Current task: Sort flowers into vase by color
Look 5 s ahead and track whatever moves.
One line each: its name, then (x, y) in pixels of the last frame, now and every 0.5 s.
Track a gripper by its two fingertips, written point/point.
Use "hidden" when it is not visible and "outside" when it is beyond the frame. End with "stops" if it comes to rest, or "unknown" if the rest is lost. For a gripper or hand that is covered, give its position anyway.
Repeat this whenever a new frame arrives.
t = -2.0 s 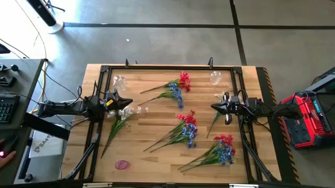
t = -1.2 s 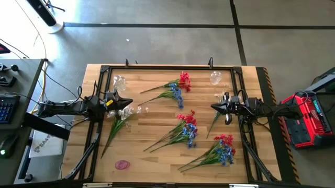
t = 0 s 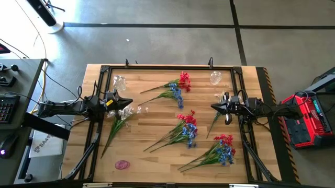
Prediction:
white flower stem: (221, 110) (221, 110) (221, 110) (221, 110) (221, 110) (221, 110) (222, 105) (223, 93) (227, 65) (228, 48) (227, 50)
robot's left gripper: (133, 101)/(133, 101) (132, 99)/(132, 99) (134, 94)/(134, 96) (140, 87)/(141, 90) (141, 78)/(143, 80) (139, 75)/(141, 77) (137, 71)/(139, 74) (138, 73)/(140, 75) (139, 76)/(141, 78) (137, 79)/(140, 81) (136, 78)/(139, 80)
robot's right gripper: (211, 106)/(211, 106) (215, 92)/(215, 92) (213, 89)/(213, 89) (211, 87)/(211, 87) (216, 105)/(225, 107) (216, 111)/(226, 116) (221, 111)/(225, 113) (220, 103)/(220, 103) (221, 68)/(221, 68) (223, 50)/(223, 50) (222, 57)/(222, 57)

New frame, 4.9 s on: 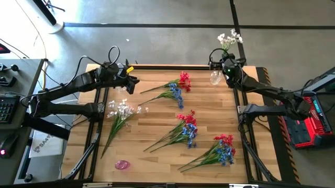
white flower stem: (227, 49) (225, 56) (222, 55) (216, 54) stops
white flower stem: (122, 123) (122, 123) (122, 123) (122, 123) (122, 123) (122, 124) (122, 124) (124, 126) (136, 113) (136, 88) (156, 89)
pale lilac-white flower stem: (116, 123) (116, 123) (116, 123) (116, 123) (116, 123) (116, 123) (116, 123) (117, 122) (120, 121) (133, 111) (133, 111)
robot's left gripper: (137, 78)/(139, 80) (136, 78)/(139, 80) (136, 80)/(138, 82) (134, 91)/(136, 93) (125, 112)/(128, 113) (114, 130)/(118, 131) (111, 133)/(114, 134) (117, 136)/(117, 137) (132, 128)/(132, 128) (142, 105)/(142, 105) (160, 106)/(160, 106)
robot's right gripper: (223, 55)/(223, 55) (220, 61)/(226, 61) (218, 66)/(226, 67) (218, 75)/(226, 75) (204, 92)/(210, 90) (202, 99)/(208, 96) (200, 100)/(206, 98) (200, 104)/(205, 101) (195, 109)/(199, 105) (186, 102)/(186, 98) (172, 106)/(172, 101)

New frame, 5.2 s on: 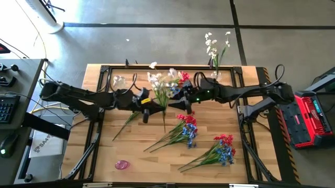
white flower stem: (163, 90) (167, 92) (174, 85) (209, 62) (219, 60) (223, 58) (220, 59) (217, 59) (215, 59) stops
pale lilac-white flower stem: (133, 111) (133, 111) (133, 111) (133, 111) (133, 111) (133, 111) (133, 111) (133, 111) (133, 111) (133, 112) (141, 106)
robot's left gripper: (166, 109)/(166, 109) (170, 111)/(170, 111) (167, 107)/(168, 110) (155, 102)/(157, 104) (155, 103)/(157, 106) (152, 106)/(154, 108) (148, 107)/(150, 109) (138, 110)/(141, 112) (131, 116)/(134, 118) (128, 121)/(131, 123) (127, 122)/(128, 122)
robot's right gripper: (168, 104)/(168, 98) (167, 106)/(167, 102) (172, 95)/(172, 95) (212, 68)/(212, 68) (224, 63)/(224, 63) (225, 60)/(225, 60) (218, 66)/(222, 65) (224, 65)/(233, 65) (225, 70)/(234, 69) (222, 74)/(229, 73) (222, 75)/(228, 74)

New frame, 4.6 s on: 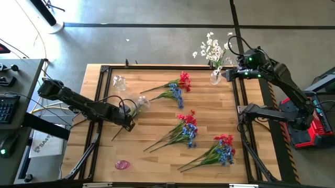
pale lilac-white flower stem: (133, 112) (143, 104) (154, 96) (164, 89) (180, 91) (185, 91) (202, 79) (229, 67) (247, 64) (250, 68) (249, 67)
robot's left gripper: (126, 121)/(129, 123) (128, 124)/(128, 124) (142, 117)/(142, 118) (161, 103)/(161, 103) (177, 106)/(177, 106) (180, 107)/(180, 107) (174, 108)/(175, 110) (171, 108)/(172, 110) (167, 109)/(168, 111) (164, 108)/(166, 110) (164, 110)/(165, 111)
robot's right gripper: (222, 75)/(229, 74) (221, 76)/(228, 75) (217, 80)/(221, 78) (200, 86)/(202, 81) (183, 98)/(184, 93) (181, 100)/(182, 97) (193, 88)/(193, 88) (224, 69)/(224, 69) (244, 64)/(244, 64) (243, 69)/(243, 69) (240, 69)/(240, 69)

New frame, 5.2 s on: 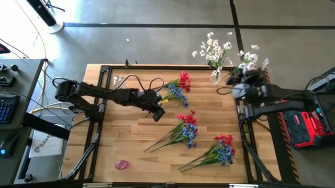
pale lilac-white flower stem: (248, 64) (246, 60) (241, 57) (236, 58) (236, 59) (231, 64) (226, 65) (223, 70) (223, 72) (223, 70) (226, 70)
blue flower stem: (170, 98) (170, 98) (170, 98) (170, 98) (170, 98) (170, 98) (170, 98) (170, 98) (170, 99) (171, 98) (169, 85)
robot's left gripper: (164, 111)/(165, 113) (165, 107)/(166, 108) (165, 107)/(166, 109) (164, 104)/(165, 106) (162, 101)/(163, 103) (162, 98)/(163, 100) (158, 100)/(159, 102) (160, 101)/(162, 104) (162, 104)/(163, 106) (163, 103)/(164, 103) (163, 90)/(163, 90)
robot's right gripper: (240, 67)/(240, 67) (239, 65)/(239, 65) (232, 64)/(232, 64) (231, 60)/(231, 60) (232, 59)/(232, 59) (225, 67)/(226, 67) (225, 66)/(234, 65) (228, 67)/(235, 67) (228, 67)/(234, 65) (224, 70)/(229, 64) (206, 80)/(210, 70)

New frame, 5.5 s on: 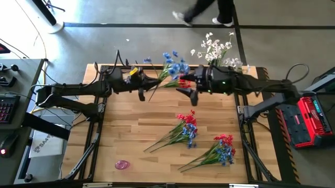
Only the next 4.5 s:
blue flower stem: (167, 72) (168, 77) (169, 82) (170, 86) (171, 86) (144, 64) (114, 57) (108, 59) (112, 62) (118, 64)
robot's left gripper: (161, 81)/(161, 81) (161, 89)/(161, 89) (162, 89)/(162, 93) (172, 92)/(173, 96) (175, 91)/(175, 91) (147, 69)/(147, 69) (114, 61)/(114, 61) (110, 64)/(110, 64) (111, 71)/(116, 71) (106, 70)/(113, 72)
robot's right gripper: (176, 88)/(180, 78) (164, 86)/(166, 78) (167, 85)/(167, 84) (171, 90)/(171, 90) (174, 87)/(174, 87) (192, 73)/(196, 68) (183, 79)/(186, 74) (177, 80)/(181, 75) (177, 81)/(181, 75) (187, 95)/(193, 93)

